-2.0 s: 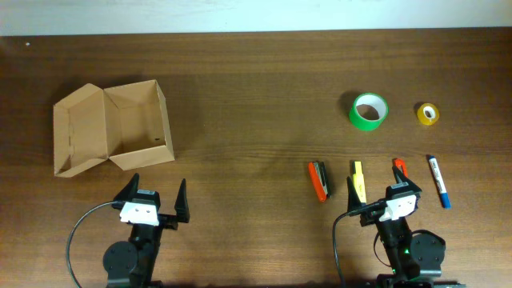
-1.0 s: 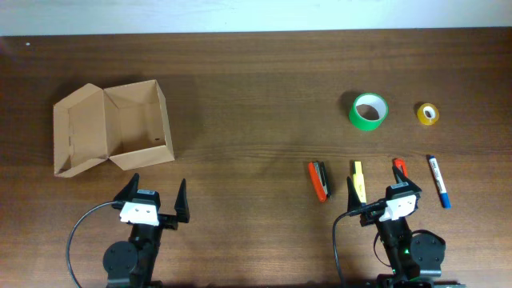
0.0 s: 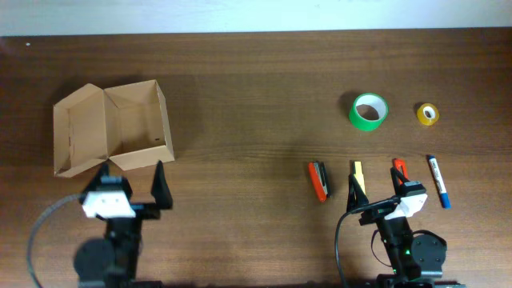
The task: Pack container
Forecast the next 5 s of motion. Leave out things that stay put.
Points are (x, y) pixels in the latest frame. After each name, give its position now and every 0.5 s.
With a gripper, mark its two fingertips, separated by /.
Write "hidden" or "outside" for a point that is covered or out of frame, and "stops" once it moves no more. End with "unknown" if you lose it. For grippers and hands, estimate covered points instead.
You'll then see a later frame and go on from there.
open cardboard box: (114, 127) (114, 127) (114, 127) (114, 127) (114, 127) (114, 127) (119, 126) (119, 121) (158, 82) (249, 61) (249, 94)
robot's left gripper: (107, 162)/(157, 160) (86, 70)/(141, 72) (121, 102)/(163, 105) (126, 106)/(164, 95) (140, 98)/(179, 96) (152, 103)/(181, 98) (171, 105)/(171, 105) (169, 108)/(169, 108) (209, 92)/(209, 92) (272, 107)/(272, 107) (267, 133)/(267, 133)
robot's right gripper: (353, 175)/(391, 169) (385, 96)/(435, 92) (366, 87)/(409, 85) (387, 99)/(429, 110) (387, 104)/(428, 116) stops

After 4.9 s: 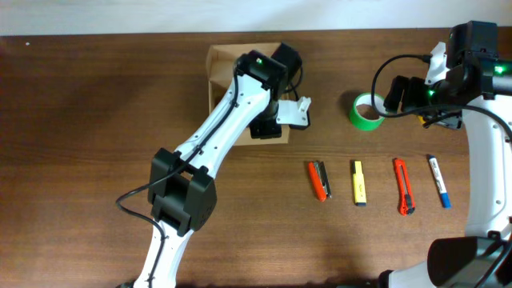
green tape roll: (368, 111) (368, 111) (368, 111) (368, 111) (368, 111) (368, 111) (368, 111) (368, 112) (370, 104) (356, 63) (275, 68)
robot's left gripper: (266, 132)/(266, 132) (270, 133)/(270, 133) (273, 140)/(273, 140) (271, 127)/(275, 161) (123, 23)/(172, 46) (41, 116)/(89, 109) stops
robot's right gripper: (386, 103)/(427, 114) (386, 103)/(427, 115) (386, 103)/(427, 114) (386, 103)/(427, 114) (388, 110)/(430, 119) (442, 104)/(477, 121) (381, 98)/(411, 104) (372, 116)/(395, 120) (379, 121)/(380, 121) (388, 50)/(389, 50) (278, 49)/(279, 48)

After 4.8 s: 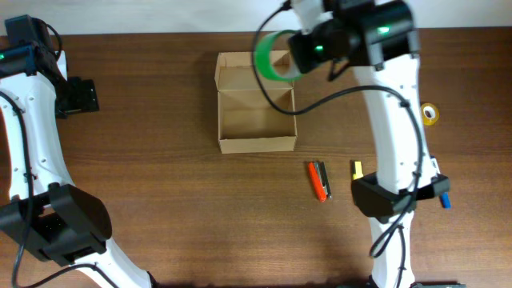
green tape roll: (278, 56) (271, 91) (270, 103) (270, 110) (270, 118) stops
small yellow tape roll: (428, 114) (428, 114) (428, 114) (428, 114) (428, 114) (428, 114) (428, 114) (428, 114) (428, 114) (429, 111) (436, 99)
robot's right gripper: (295, 47)/(295, 47) (280, 81)/(280, 81) (283, 101)/(283, 101) (273, 104)/(274, 104) (278, 114)/(278, 113) (275, 101)/(296, 84) (433, 76)/(466, 83) (437, 106)/(463, 117) (428, 115)/(450, 125) (426, 115)/(448, 125) (434, 124)/(435, 125)

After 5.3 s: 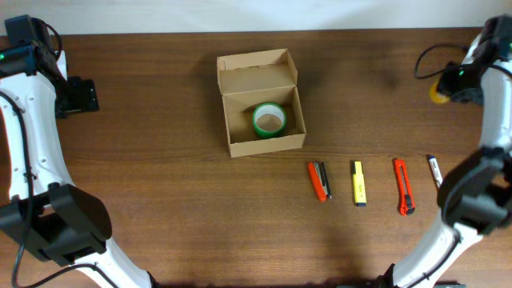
small yellow tape roll: (441, 91) (315, 82) (278, 107) (269, 118) stops
robot's right gripper: (447, 92)/(448, 92) (316, 74)/(316, 74) (280, 106)/(280, 106) (272, 113)/(272, 113) (263, 124)/(279, 110) (369, 88)/(397, 82) (410, 163)/(436, 163) (456, 166)/(483, 170) (448, 169)/(471, 172) (434, 179)/(454, 179) (441, 180)/(442, 180)

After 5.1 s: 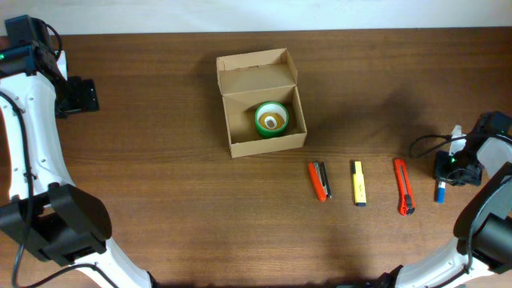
white marker with blue cap: (442, 176) (387, 104) (307, 92) (270, 119) (263, 134) (260, 144) stops
robot's right gripper: (442, 178)/(442, 178) (419, 84)/(420, 84) (278, 82)/(278, 82) (272, 120)/(272, 120) (257, 142)/(256, 134) (250, 93)/(264, 66) (407, 92)/(445, 90) (394, 164)/(427, 169) (402, 166)/(439, 164) (397, 192)/(426, 188) (394, 186)/(420, 182)

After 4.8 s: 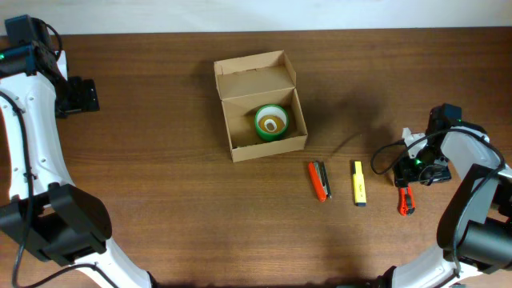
orange box cutter: (404, 186) (403, 184) (383, 147) (348, 81) (304, 105) (267, 126) (255, 138) stops
robot's right gripper: (397, 184)/(425, 181) (399, 181)/(404, 181) (405, 142)/(409, 142) (337, 75)/(339, 73) (265, 111)/(265, 109) (260, 124)/(260, 122) (241, 140)/(245, 111) (279, 58)/(301, 45) (395, 138)/(423, 142) (353, 177)/(375, 179) (352, 181)/(366, 183)

